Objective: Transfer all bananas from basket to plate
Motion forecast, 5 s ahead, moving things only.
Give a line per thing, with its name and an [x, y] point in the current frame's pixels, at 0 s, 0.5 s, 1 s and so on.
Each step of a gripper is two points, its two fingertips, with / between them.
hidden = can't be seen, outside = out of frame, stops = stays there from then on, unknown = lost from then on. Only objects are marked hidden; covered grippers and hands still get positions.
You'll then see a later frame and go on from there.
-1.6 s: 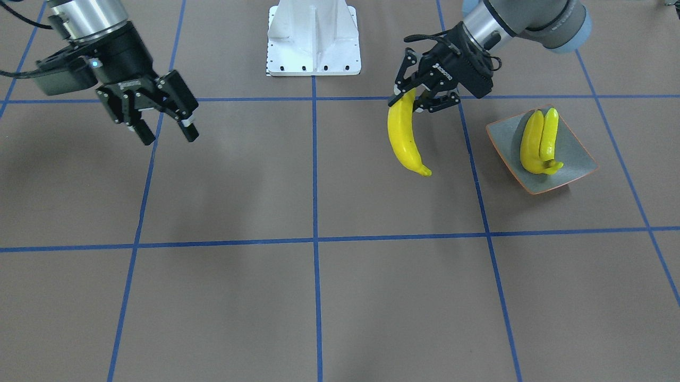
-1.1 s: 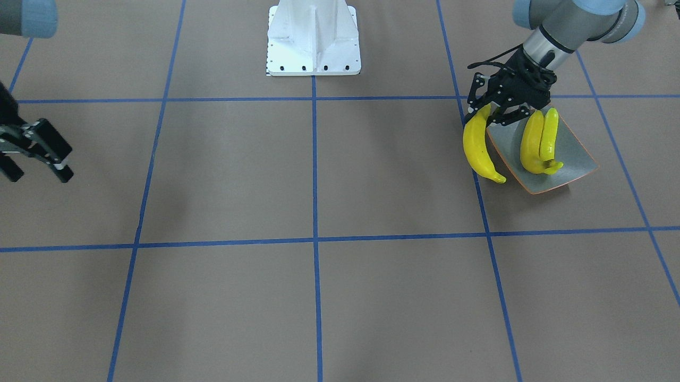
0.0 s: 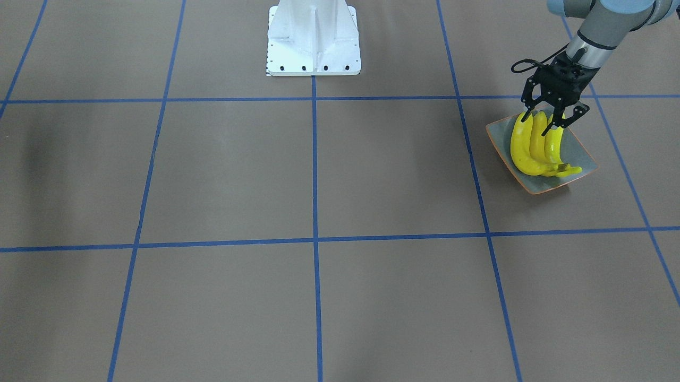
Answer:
robot's left gripper: [541, 134]/[524, 123] [537, 128]/[508, 101] [521, 132]/[490, 103] [515, 133]/[484, 103] [514, 131]/[483, 101] [513, 130]/[482, 100] [512, 130]/[480, 100] [512, 131]/[481, 100] [512, 131]/[481, 100] [512, 131]/[481, 101] [504, 135]/[472, 104]

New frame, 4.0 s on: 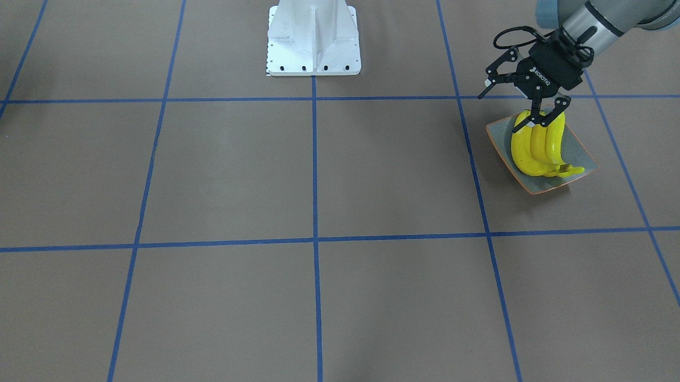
long yellow banana: hidden hidden hidden hidden hidden [121, 191] [171, 164] [233, 130] [264, 110] [271, 105] [274, 107]
robot's left gripper: [512, 131]/[481, 100] [512, 131]/[481, 101] [505, 134]/[473, 104] [470, 137]/[438, 107] [385, 137]/[353, 107] [332, 122]/[297, 90] [313, 109]/[276, 76] [308, 103]/[272, 68] [304, 97]/[269, 63] [288, 87]/[274, 71] [290, 88]/[275, 72]
robot's right gripper: outside outside outside outside outside [110, 218]/[102, 211] [210, 171]/[201, 168] [261, 135]/[251, 137] [288, 120]/[277, 123] [291, 112]/[280, 116] [289, 101]/[268, 113]

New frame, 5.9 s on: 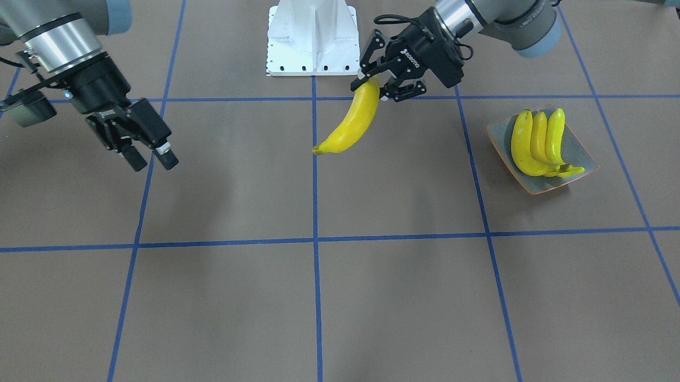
long yellow banana: [354, 121] [430, 127] [486, 124] [528, 126] [542, 134] [544, 138] stops
robot's left gripper: [364, 103]/[350, 90] [459, 118]/[446, 104] [508, 123]/[497, 109] [549, 135]/[542, 120] [562, 146]/[558, 131] [563, 146]/[559, 131] [571, 155]/[562, 122] [602, 156]/[583, 118] [635, 173]/[603, 142] [666, 188]/[626, 164] outside
robot's right gripper: [176, 166]/[148, 168] [62, 195]/[29, 192] outside outside outside outside outside outside outside outside outside

